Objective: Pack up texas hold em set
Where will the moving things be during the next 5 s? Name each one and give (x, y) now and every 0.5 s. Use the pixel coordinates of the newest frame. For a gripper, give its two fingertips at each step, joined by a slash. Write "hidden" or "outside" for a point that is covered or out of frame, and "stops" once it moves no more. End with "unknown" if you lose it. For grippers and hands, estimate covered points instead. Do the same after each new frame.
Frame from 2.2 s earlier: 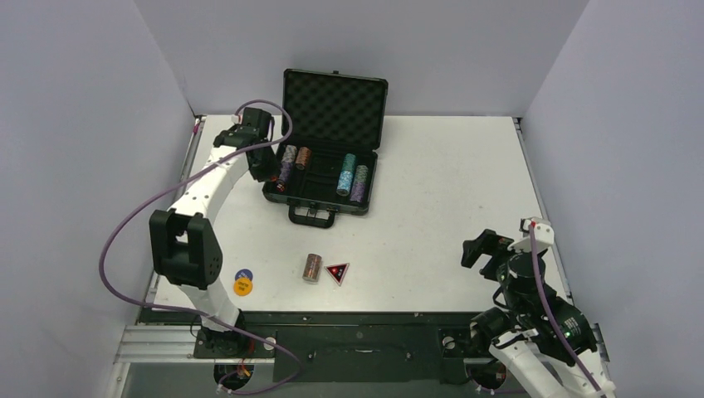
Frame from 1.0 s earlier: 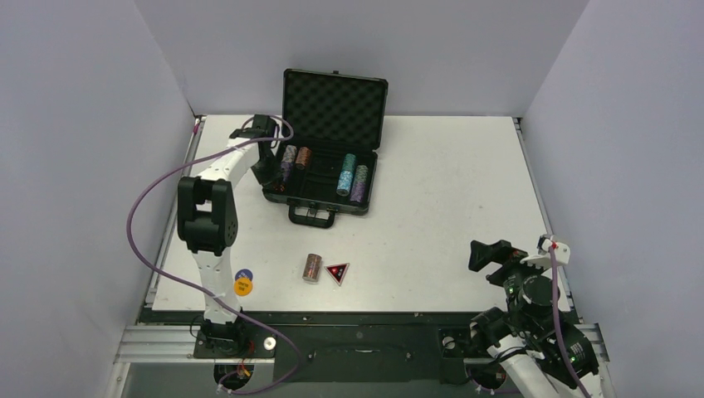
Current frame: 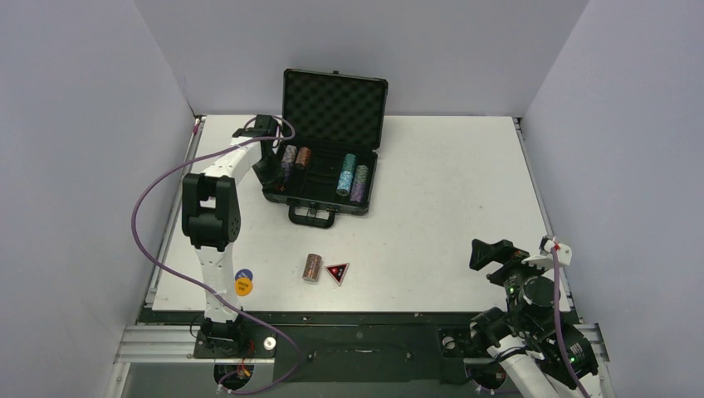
robot's left gripper: (274, 189)/(278, 187) (273, 189)/(280, 186) (267, 183)/(276, 179) (261, 174)/(270, 169) (228, 194)/(249, 180) (248, 228)/(274, 209) (269, 250)/(298, 239) (279, 257)/(310, 258) (300, 261)/(328, 265) (297, 259)/(318, 261) (301, 260)/(317, 263)
robot's right gripper: (474, 238)/(501, 249) (474, 238)/(501, 249) (475, 238)/(502, 249) (475, 238)/(502, 250) (475, 238)/(502, 250) (477, 237)/(503, 249) (475, 237)/(502, 249) (472, 237)/(499, 248) (461, 239)/(490, 249) stops

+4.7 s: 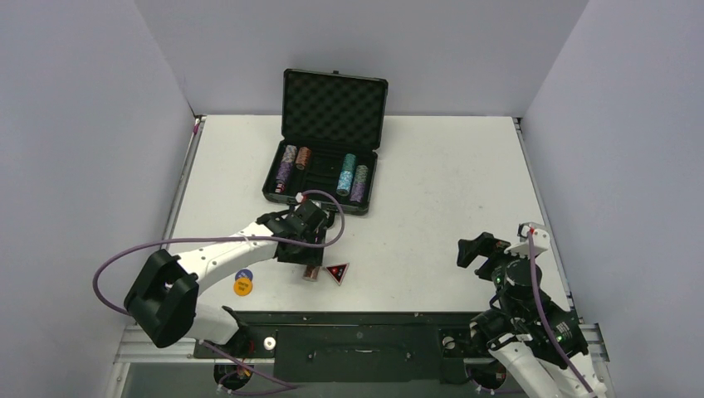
brown poker chip stack: (312, 267) (311, 267) (308, 267) (307, 266) (306, 266) (303, 233) (300, 209) hidden hidden (296, 179) (297, 179)
robot's left gripper: (296, 260)/(315, 263) (302, 262)/(317, 265) (302, 265)/(314, 267) (299, 268)/(313, 271) (301, 269)/(311, 271) (304, 241)/(314, 243) (293, 201)/(304, 202) (285, 170)/(296, 171) (289, 169)/(298, 171) (292, 178)/(302, 180) (294, 183)/(303, 185)

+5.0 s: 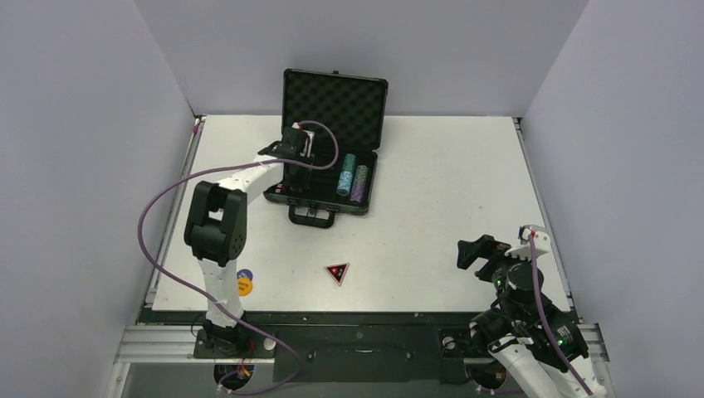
robot's left gripper: (294, 183)/(303, 185) (293, 178)/(302, 180) (293, 176)/(302, 178) (281, 164)/(309, 169) (271, 160)/(298, 150) (285, 186)/(287, 185) (289, 188)/(289, 187) (292, 187)/(292, 187) (290, 187)/(292, 186) (265, 178)/(289, 167) (240, 206)/(267, 191)

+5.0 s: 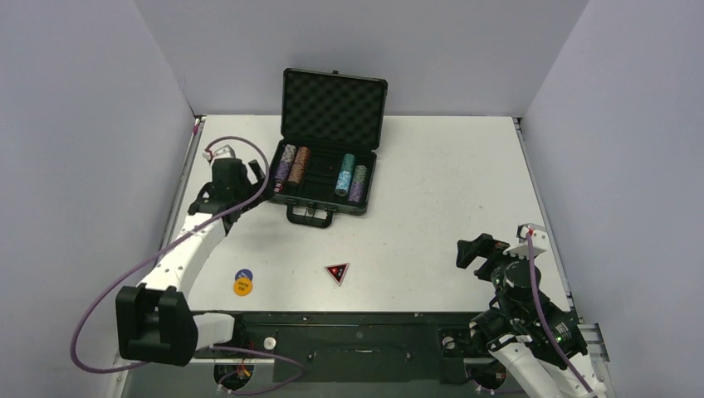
orange round button: (243, 287) (243, 287) (243, 287) (243, 287) (243, 287) (244, 287) (246, 287) (250, 286) (251, 284) (257, 274) (266, 253)
robot's left gripper: (242, 203)/(269, 189) (230, 231)/(258, 215) (217, 268)/(244, 246) (239, 275)/(266, 255) (236, 289)/(259, 263) (233, 299)/(248, 275) (236, 296)/(249, 277) (240, 289)/(249, 276) (242, 286)/(250, 276) (250, 278)/(257, 268) (254, 265)/(261, 254)
robot's right gripper: (459, 239)/(487, 249) (451, 242)/(481, 250) (446, 242)/(475, 250) stops

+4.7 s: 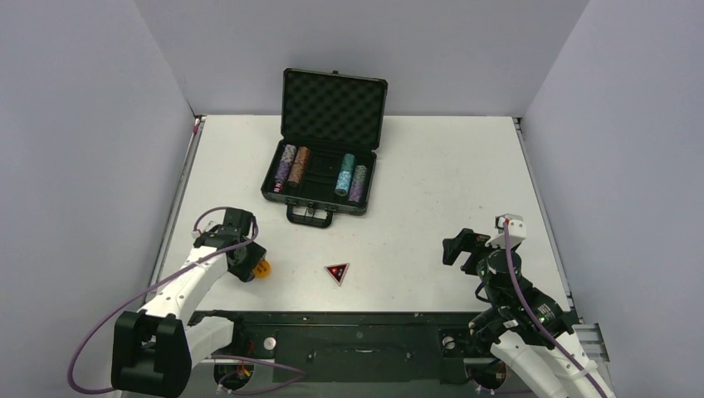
orange round button: (261, 268) (271, 239) (281, 210) (294, 185) (305, 179) (309, 177) (308, 176) (309, 180) (310, 185) stops
robot's left gripper: (253, 271)/(260, 260) (258, 246)/(264, 236) (270, 214)/(277, 205) (288, 183)/(295, 174) (301, 180)/(309, 173) (304, 176)/(313, 172) (303, 174)/(313, 172) (309, 181)/(319, 182) (307, 183)/(318, 185) (307, 182)/(317, 185) (301, 180)/(319, 186)

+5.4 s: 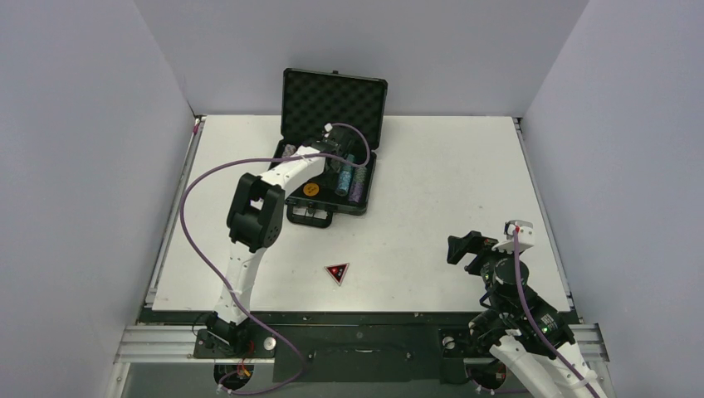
robot's left gripper: (300, 180)/(318, 186) (285, 180)/(303, 187) (278, 170)/(304, 173) (244, 223)/(274, 215) (237, 264)/(261, 247) (235, 283)/(255, 262) (236, 282)/(253, 261) (236, 284)/(252, 264) stops
robot's right gripper: (449, 236)/(477, 243) (450, 236)/(478, 243) (449, 236)/(477, 243) (447, 237)/(475, 244) (444, 240)/(472, 246) (444, 240)/(472, 246) (449, 240)/(477, 248) (448, 241)/(476, 249) (444, 243)/(472, 251) (432, 250)/(461, 254) (431, 250)/(459, 255)

